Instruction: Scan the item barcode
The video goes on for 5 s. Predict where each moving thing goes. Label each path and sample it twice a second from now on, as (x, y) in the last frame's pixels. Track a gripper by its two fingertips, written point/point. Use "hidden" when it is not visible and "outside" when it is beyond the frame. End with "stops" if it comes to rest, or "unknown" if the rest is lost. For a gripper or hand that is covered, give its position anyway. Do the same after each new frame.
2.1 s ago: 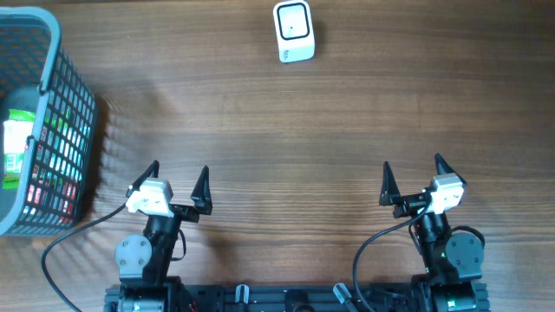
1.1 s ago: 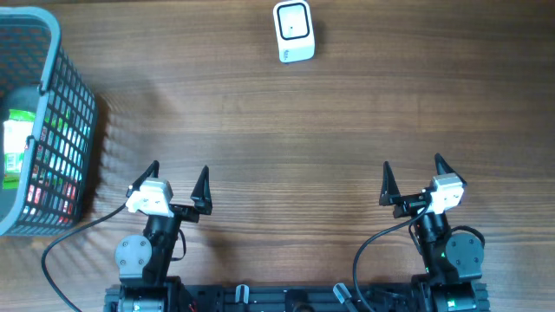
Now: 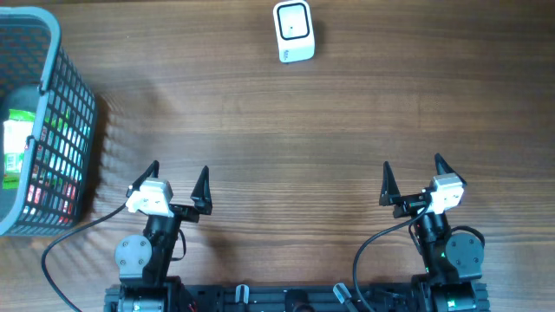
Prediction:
instant noodle cup: (20, 146) (20, 146) (20, 146) (20, 146) hidden (20, 146) (20, 146) (20, 148) hidden hidden (172, 47)
left gripper: (157, 161)/(206, 166) (157, 161)/(206, 166) (154, 163)/(205, 169) (134, 177)/(195, 184) (96, 91)/(112, 95) outside (10, 123)/(23, 137) (23, 127)/(39, 140) outside outside (169, 36)/(194, 55)

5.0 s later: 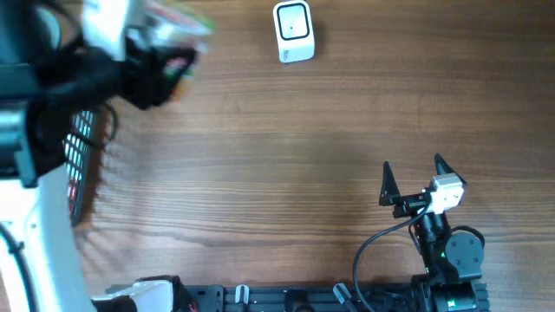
instant noodle cup: (172, 47) (297, 105) (328, 148) stops
green snack bag: hidden (33, 149) (33, 149) hidden (33, 149) (33, 149) (29, 142) (40, 113) (185, 125) (264, 177) (262, 177)
left gripper: (169, 36)/(194, 55) (304, 81)/(310, 109) (340, 130)/(338, 156) (113, 9)/(128, 28) outside (26, 120)/(35, 138) (31, 123)/(36, 135) outside (173, 77)/(187, 101) (246, 99)/(262, 101) outside

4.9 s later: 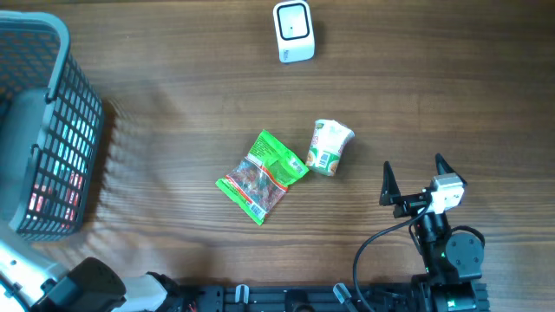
teal wipes packet: (68, 152) (67, 152) (61, 140) (50, 111) (118, 123) (189, 141) stops
small pink tissue pack: (40, 198) hidden hidden (40, 198) (40, 198) (40, 198) (40, 198) (40, 198) (40, 198) (97, 192) (172, 187)
left gripper: outside outside (51, 127)/(59, 144) (45, 114)/(56, 127) (133, 122)/(147, 127) (179, 126)/(195, 125) (11, 111)/(24, 117) (30, 168)/(42, 185) (31, 187)/(45, 199) (91, 173)/(108, 183) (166, 160)/(187, 166)

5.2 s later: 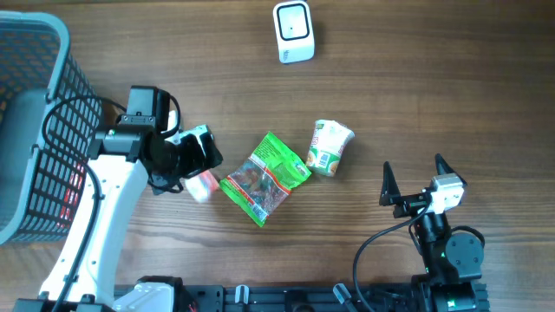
small pink tissue pack: (201, 185) (199, 208) (199, 217) stops
red stick sachet: (73, 189) (73, 189) (73, 189) (71, 185) (61, 179) (34, 150) (3, 114) (154, 86) (300, 185) (306, 186) (306, 186)
left gripper: (196, 154)/(219, 159) (56, 146)/(69, 163) (27, 153)/(39, 171) (56, 173)/(67, 184) (54, 171)/(61, 177) outside outside (147, 78)/(146, 88) (246, 83)/(213, 108) (87, 54)/(108, 81) (98, 47)/(119, 76)

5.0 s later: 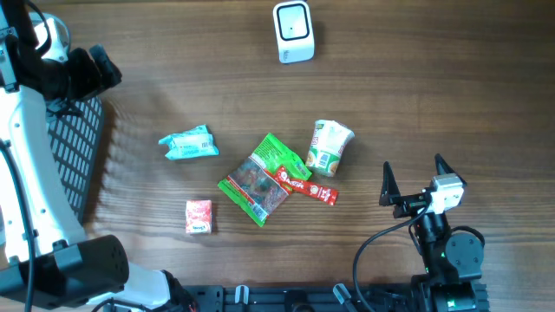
instant noodle cup: (329, 147) (329, 147) (329, 147) (329, 147) (329, 147) (329, 147) (328, 147) (332, 144) (355, 125) (378, 107) (386, 83)
right gripper: (386, 162)/(437, 154) (386, 162)/(437, 154) (386, 162)/(437, 154) (386, 162)/(436, 155) (396, 129)/(420, 123) (382, 118)/(383, 111) (349, 135)/(344, 127) (334, 144)/(329, 135) (355, 128)/(350, 119) (377, 112)/(371, 103) (382, 88)/(380, 79)

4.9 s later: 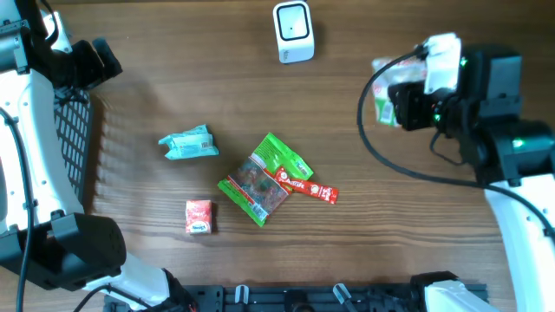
instant noodle cup: (397, 92) (346, 45) (317, 6) (305, 9) (373, 55) (429, 130) (436, 133) (442, 136) stops
red stick sachet: (306, 186) (306, 186) (306, 186) (306, 186) (306, 186) (306, 186) (306, 186) (306, 186) (310, 188) (315, 191) (319, 192)
right gripper: (394, 99)/(388, 90) (342, 47)/(349, 37) (312, 10)/(318, 1) (305, 13)/(310, 3) (367, 59)/(374, 58) (401, 142)/(409, 151) (344, 158)/(354, 166) (287, 174)/(300, 181) (282, 180)/(292, 186) (289, 185)/(295, 189) (293, 185)/(298, 190)

